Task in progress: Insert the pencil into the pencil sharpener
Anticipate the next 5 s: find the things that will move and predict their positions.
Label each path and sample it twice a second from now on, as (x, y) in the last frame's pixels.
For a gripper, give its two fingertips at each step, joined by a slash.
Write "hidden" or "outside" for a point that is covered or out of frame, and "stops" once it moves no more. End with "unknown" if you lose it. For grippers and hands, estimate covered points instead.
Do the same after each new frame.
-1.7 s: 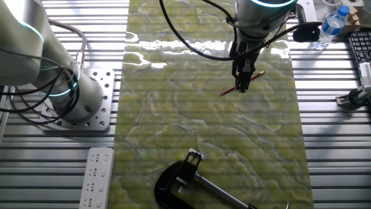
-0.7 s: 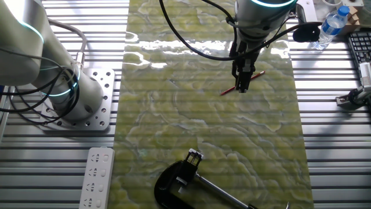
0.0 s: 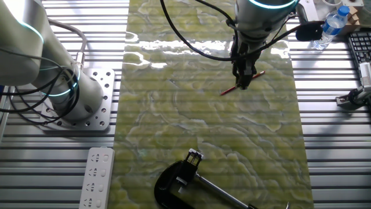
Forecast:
gripper: (235, 61)/(239, 87) (234, 71)/(237, 80) (236, 75)/(236, 76) (237, 72)/(238, 73) (235, 70)/(239, 79) (233, 65)/(240, 81) (234, 67)/(240, 80) (234, 68)/(239, 79) (239, 71)/(244, 81) (242, 74)/(248, 85) (241, 76)/(248, 87)

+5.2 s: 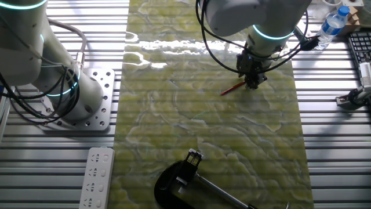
red pencil: (243, 84) (243, 84) (243, 84) (243, 83) (244, 84) (240, 89) (232, 101) (229, 107) (225, 112) stops
gripper: (241, 77)/(247, 86) (242, 77)/(247, 86) (243, 80)/(246, 84) (244, 81)/(245, 83) (244, 81)/(245, 82) (241, 89)/(242, 90) (231, 103)/(232, 104) (227, 110)/(228, 111) stops

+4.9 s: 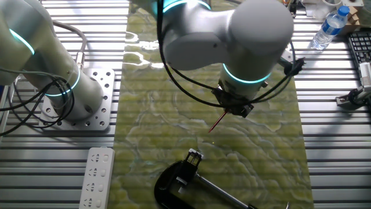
red pencil: (226, 112) (224, 114) (218, 119) (214, 125) (212, 128) (209, 129) (209, 130) (209, 131) (208, 132) (207, 134) (205, 137)
gripper: (227, 110)/(228, 111) (224, 112)/(226, 113) (218, 117)/(219, 118) (215, 123)/(216, 124) (213, 125)/(214, 126) (210, 126)/(212, 127) (211, 126)/(213, 127) (211, 127)/(212, 128) (210, 128)/(211, 129) (208, 130)/(210, 131) (206, 133)/(208, 134)

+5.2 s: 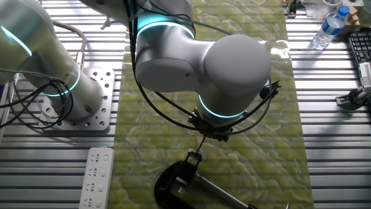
red pencil: (205, 138) (204, 138) (203, 140) (201, 142) (200, 144) stops
gripper: (206, 134)/(207, 134) (204, 135)/(206, 135) (203, 136)/(205, 137) (202, 138)/(204, 139) (201, 141)/(202, 142) (199, 143)/(201, 144) (198, 144)/(200, 145) (198, 144)/(199, 145) (197, 144)/(200, 146) (191, 141)/(207, 148) (194, 131)/(210, 141)

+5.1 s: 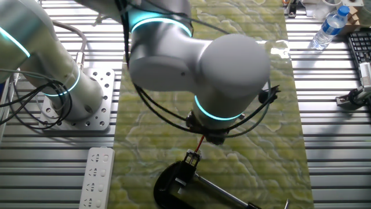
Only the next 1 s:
gripper: (195, 130)/(211, 140) (202, 122)/(210, 129) (209, 114)/(209, 114)

